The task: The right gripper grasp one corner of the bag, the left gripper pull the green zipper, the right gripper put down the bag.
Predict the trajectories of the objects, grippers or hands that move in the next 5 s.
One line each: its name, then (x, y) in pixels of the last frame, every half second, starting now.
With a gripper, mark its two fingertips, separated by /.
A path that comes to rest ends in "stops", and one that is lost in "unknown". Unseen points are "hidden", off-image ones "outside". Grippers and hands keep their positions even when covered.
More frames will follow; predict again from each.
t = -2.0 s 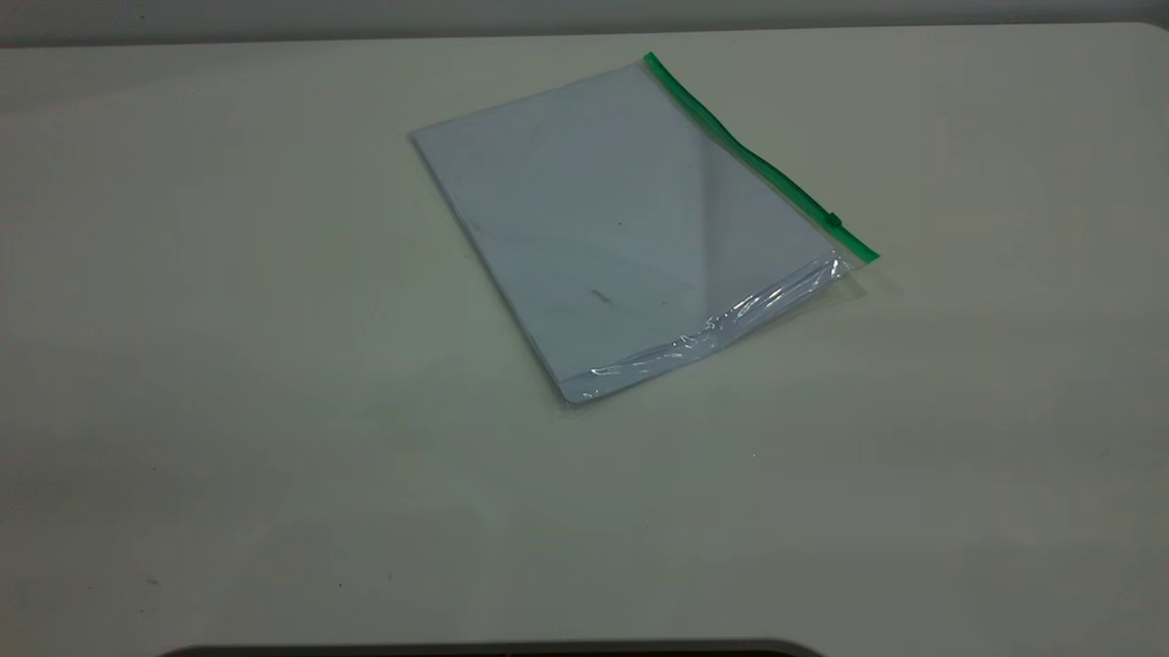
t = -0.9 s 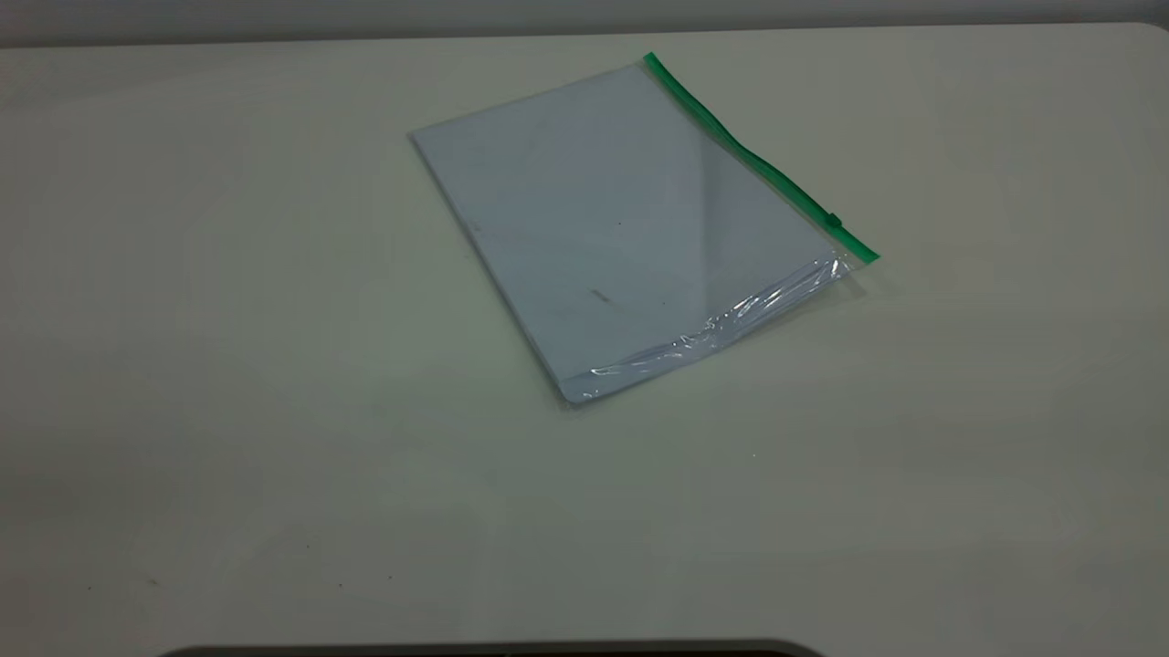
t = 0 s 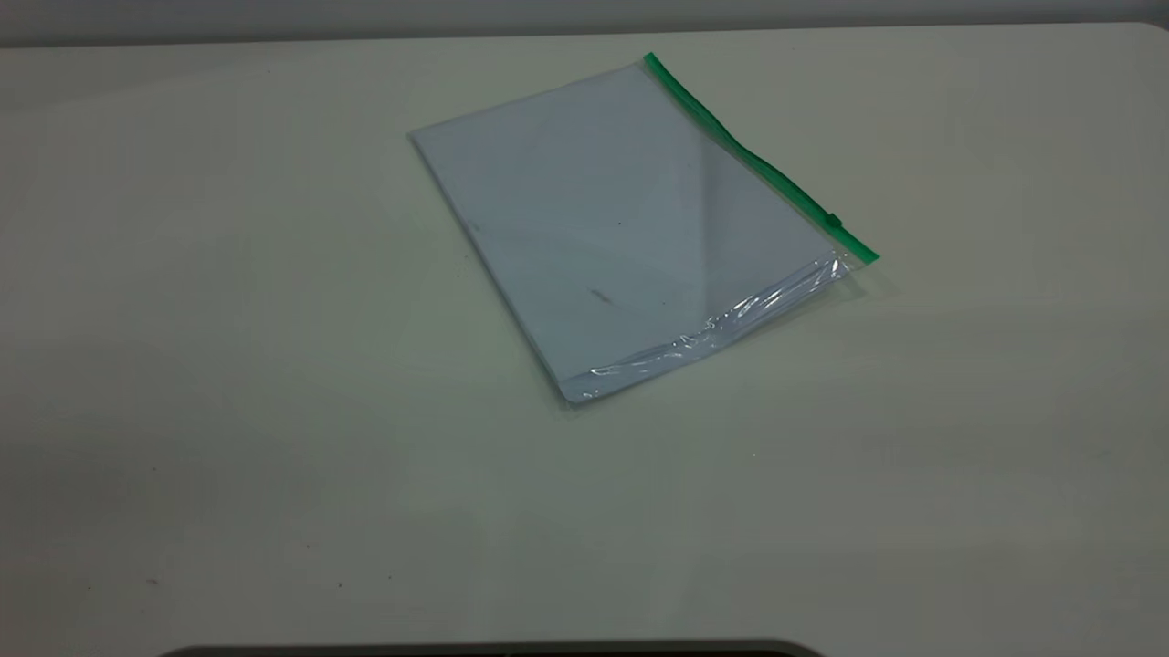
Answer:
clear plastic bag with green zipper: (625, 223) (625, 223) (625, 223) (625, 223) (625, 223) (625, 223) (625, 223) (621, 219) (624, 228) (617, 235) (595, 240)
robot's left gripper: outside outside outside outside outside outside outside outside outside outside (571, 12)/(608, 37)
robot's right gripper: outside outside (1109, 122)/outside (883, 179)/(940, 204) (841, 252)/(887, 278) (810, 254)/(852, 281) (799, 261)/(828, 282) (798, 255)/(801, 256) (798, 188)/(800, 188) (796, 210)/(797, 210) (780, 168)/(782, 167)

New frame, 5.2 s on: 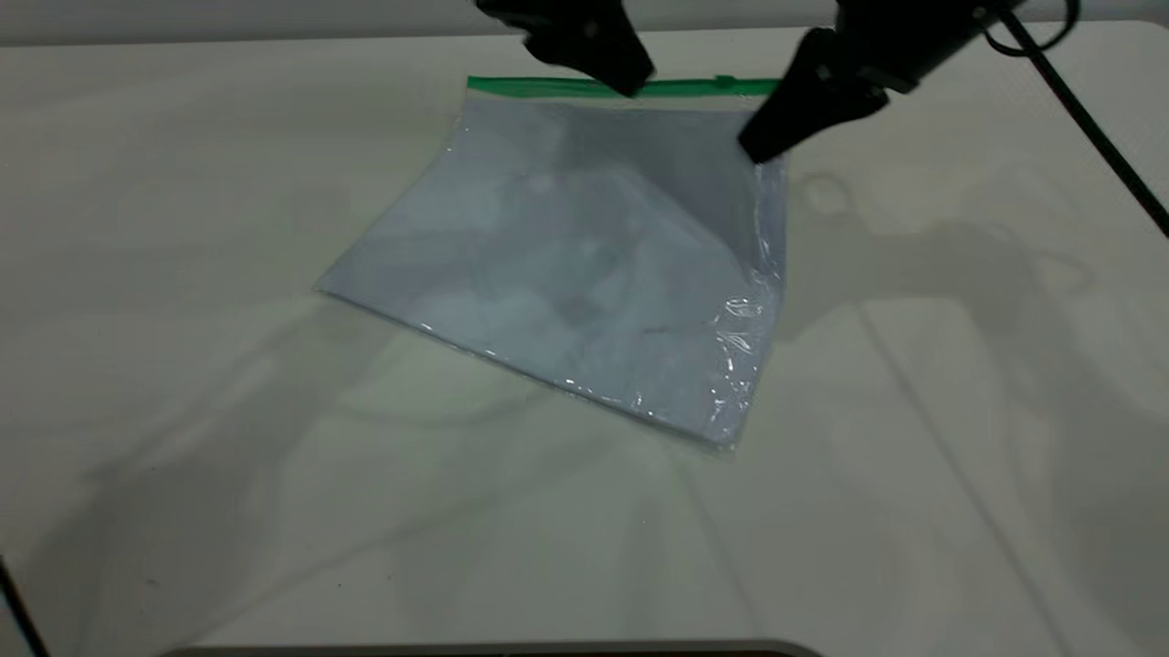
clear plastic bag with green zipper: (588, 241) (574, 248) (559, 255) (553, 257) (553, 257) (553, 257) (581, 251) (604, 247) (602, 248) (599, 246) (592, 241)
robot's left gripper: (609, 46)/(641, 77) (683, 30)/(707, 66) (683, 81)/(704, 116) (688, 86)/(700, 105) (690, 89)/(698, 102) (684, 99)/(687, 104) (688, 79)/(691, 84) (642, 71)/(644, 77) (571, 83)/(573, 89) (519, 90)/(522, 95) (428, 76)/(431, 81)
robot's right gripper: (756, 148)/(757, 147) (707, 163)/(708, 162) (708, 164)/(709, 163) (708, 164)/(709, 163) (708, 164)/(709, 163) (709, 163)/(710, 162) (763, 127)/(765, 127) (778, 118)/(779, 117) stops

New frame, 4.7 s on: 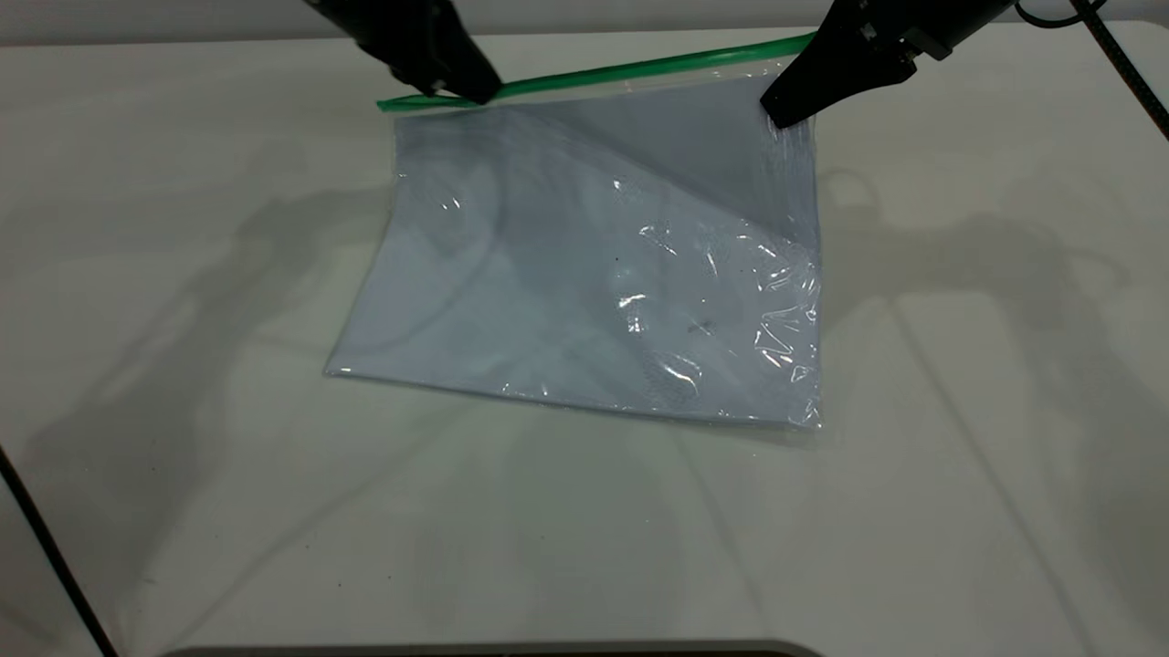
clear plastic bag with green zipper: (594, 243) (590, 240) (602, 261) (613, 283) stops
robot's left gripper: (480, 82)/(482, 87) (399, 73)/(402, 78) (386, 74)/(391, 83) outside outside outside outside outside outside outside outside
robot's right gripper: (780, 113)/(781, 112) (784, 111)/(786, 111) (787, 111)/(788, 109) outside outside outside outside outside outside outside outside

